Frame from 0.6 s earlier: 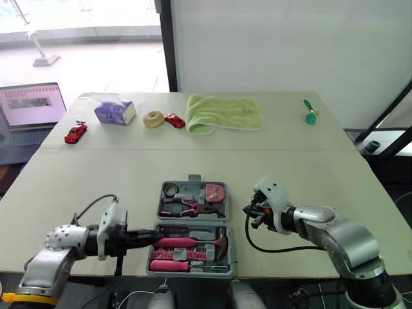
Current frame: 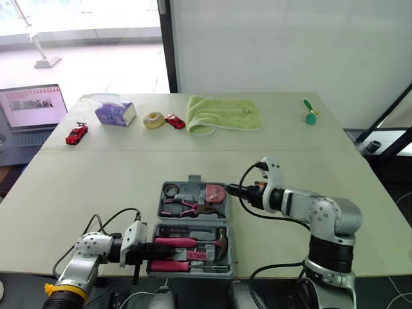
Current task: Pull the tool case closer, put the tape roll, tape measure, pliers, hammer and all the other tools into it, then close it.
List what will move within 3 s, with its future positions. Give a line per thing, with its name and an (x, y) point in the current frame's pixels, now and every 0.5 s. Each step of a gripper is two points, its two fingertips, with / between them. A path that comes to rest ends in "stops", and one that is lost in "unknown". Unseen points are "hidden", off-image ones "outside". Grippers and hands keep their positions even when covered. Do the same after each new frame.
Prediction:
grey tool case: (192, 229) (190, 229) (188, 228) (186, 228) (184, 234) (186, 252) (187, 251)
black tape roll: (171, 190) (167, 191) (163, 191) (157, 191) (154, 194) hidden hidden
pink and black pliers: (189, 208) (187, 209) (184, 210) (182, 210) (180, 211) hidden hidden
left gripper: (175, 251)/(174, 254) (174, 251)/(173, 253) (174, 250)/(173, 253) (171, 249)/(170, 252) (150, 241)/(149, 244) (115, 231)/(114, 233) (117, 223)/(116, 225)
right gripper: (225, 187)/(226, 189) (213, 186)/(214, 189) (204, 183)/(206, 186) (205, 176)/(207, 178) (207, 183)/(207, 189) (232, 212)/(222, 232) (274, 207)/(262, 238)

